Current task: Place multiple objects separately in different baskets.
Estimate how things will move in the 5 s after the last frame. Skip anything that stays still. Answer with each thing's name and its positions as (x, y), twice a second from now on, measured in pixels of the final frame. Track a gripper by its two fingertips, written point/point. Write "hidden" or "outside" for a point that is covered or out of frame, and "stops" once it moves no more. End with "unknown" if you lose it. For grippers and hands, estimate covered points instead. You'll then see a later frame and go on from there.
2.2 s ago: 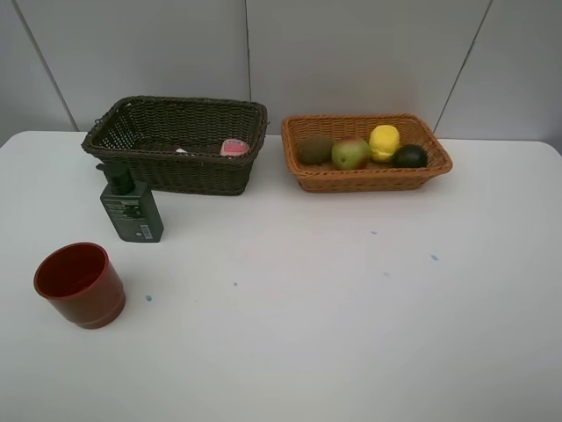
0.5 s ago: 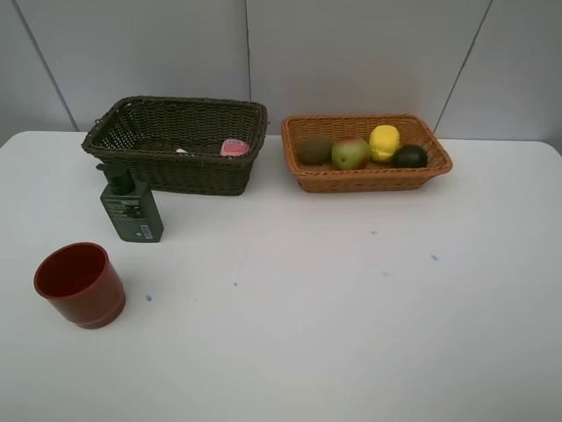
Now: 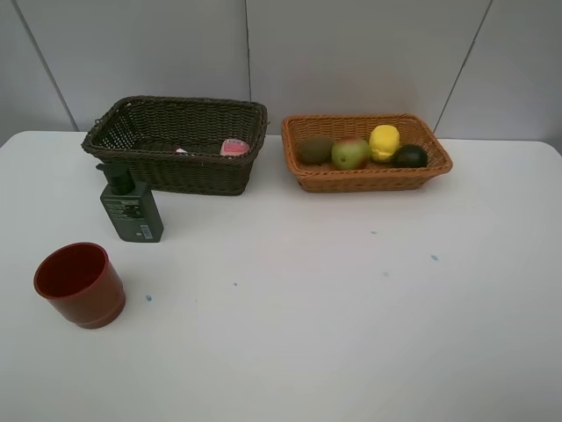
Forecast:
red cup: (80, 285) (80, 285) (80, 285) (80, 285) (80, 285) (80, 285) (76, 288) (76, 286) (63, 254) (57, 146) (75, 67)
left gripper: outside outside (0, 230)/(31, 226) (5, 251)/(47, 246) (10, 272)/(63, 266) (16, 293)/(79, 286) (44, 294)/(58, 290) (47, 294)/(57, 289) (33, 265)/(43, 260) (24, 156)/(34, 150) (41, 76)/(51, 71)

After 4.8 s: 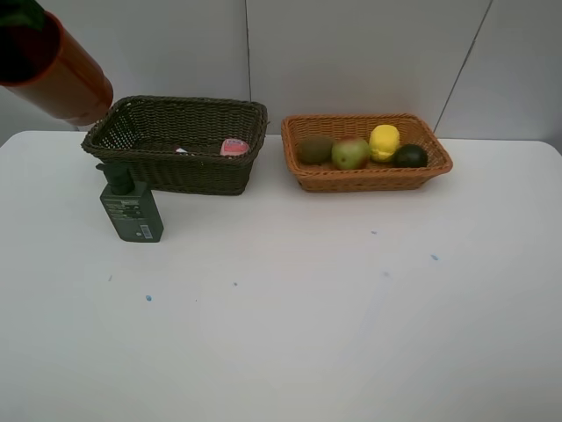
red cup: (54, 68) (113, 72) (143, 108) (145, 133) stops
small white stick: (186, 155) (186, 155) (186, 155) (186, 155) (187, 153) (201, 151) stops
left gripper: (18, 77)/(28, 71) (85, 81)/(93, 77) (117, 111)/(125, 109) (119, 138)/(129, 136) (115, 135)/(133, 132) (104, 134)/(146, 131) (89, 113)/(140, 112) (84, 97)/(124, 100) (102, 99)/(113, 108) (113, 123)/(113, 138) (111, 148)/(106, 172)

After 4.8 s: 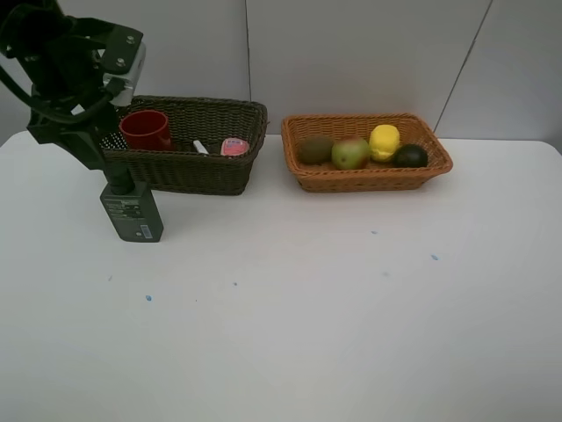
dark green pump bottle: (130, 206) (130, 206) (130, 206) (130, 206) (130, 206) (129, 207) (125, 207) (124, 182) (132, 152) (151, 119) (177, 108)
left gripper: (107, 146)/(102, 170) (116, 151)/(112, 175) (110, 157)/(106, 180) (123, 174)/(119, 199) (128, 188)/(124, 213) (132, 201)/(128, 223) (130, 208)/(126, 219) (128, 182)/(125, 193) (135, 152)/(133, 162) (155, 118)/(152, 127) (180, 108)/(177, 117)

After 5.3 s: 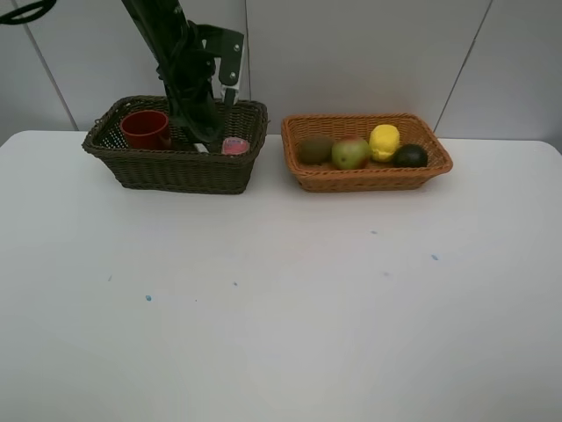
dark green pump bottle: (198, 116) (199, 125) (200, 133) (200, 140) stops
small white stick: (203, 150) (195, 152) (187, 153) (181, 154) stops
left gripper: (200, 117)/(198, 126) (202, 121)/(202, 132) (204, 125)/(205, 138) (205, 127)/(209, 143) (204, 112)/(209, 129) (179, 83)/(187, 95) (132, 29)/(139, 40) outside outside outside outside

